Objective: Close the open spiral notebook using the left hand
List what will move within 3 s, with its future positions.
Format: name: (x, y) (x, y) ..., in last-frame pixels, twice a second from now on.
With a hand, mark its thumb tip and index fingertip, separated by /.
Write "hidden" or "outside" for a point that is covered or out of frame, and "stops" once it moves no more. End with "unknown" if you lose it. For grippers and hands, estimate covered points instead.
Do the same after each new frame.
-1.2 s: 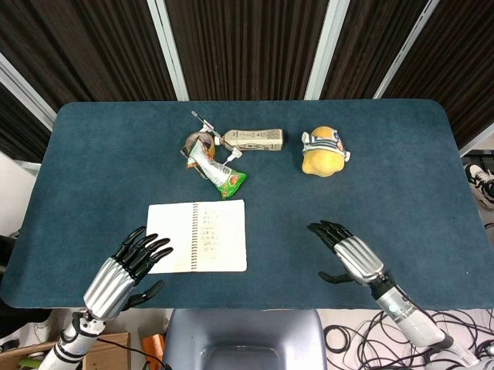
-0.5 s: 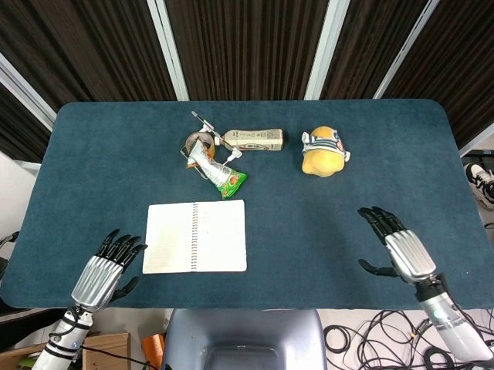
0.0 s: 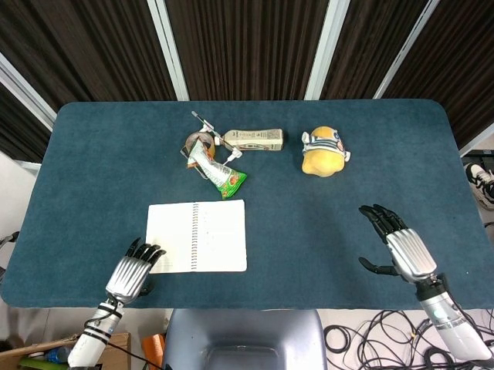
spiral notebook: (196, 237) (196, 236) (195, 234) (195, 231) (202, 231) (217, 233) (225, 236)
left hand: (152, 282)/(166, 251) (161, 274)/(172, 247) (164, 266)/(170, 245) (164, 255)/(167, 241) (178, 253)/(183, 245) (204, 255)/(215, 243) (216, 249)/(235, 221)
right hand: (359, 258)/(359, 208) (361, 258)/(362, 208) (362, 258)/(363, 209) (362, 258)/(363, 208) (363, 258)/(365, 208) (365, 257)/(368, 207) (367, 257)/(370, 206)

